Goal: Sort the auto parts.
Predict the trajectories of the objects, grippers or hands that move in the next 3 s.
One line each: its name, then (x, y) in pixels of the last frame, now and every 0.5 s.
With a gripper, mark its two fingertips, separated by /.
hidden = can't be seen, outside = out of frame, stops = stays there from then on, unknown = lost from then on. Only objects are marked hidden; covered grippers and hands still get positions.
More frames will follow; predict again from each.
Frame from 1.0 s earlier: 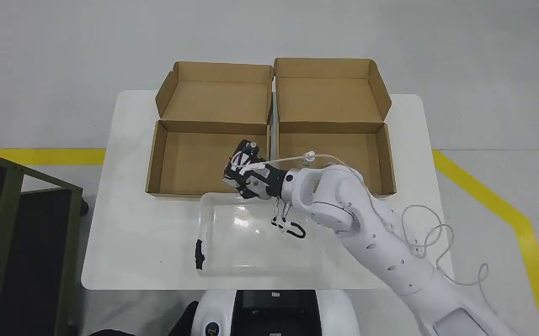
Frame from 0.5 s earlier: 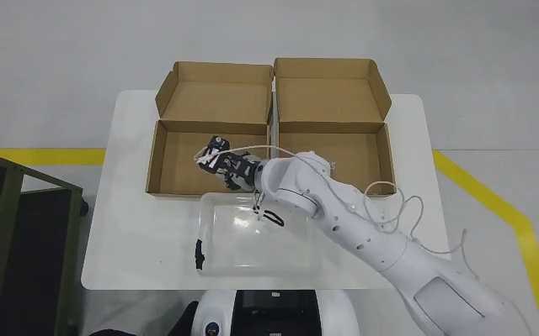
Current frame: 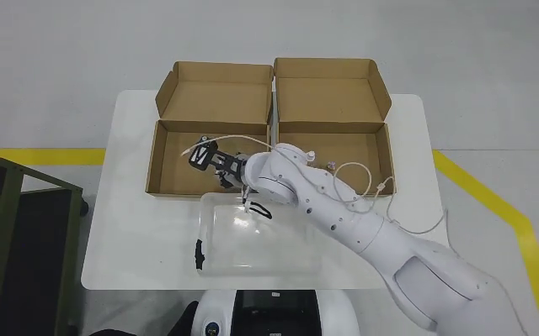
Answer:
robot's right gripper: (215, 175)/(222, 163) (215, 179)/(223, 164) (208, 177)/(220, 155) (192, 188)/(217, 136) (243, 182)/(280, 131) (312, 181)/(362, 143) (356, 191)/(410, 160)

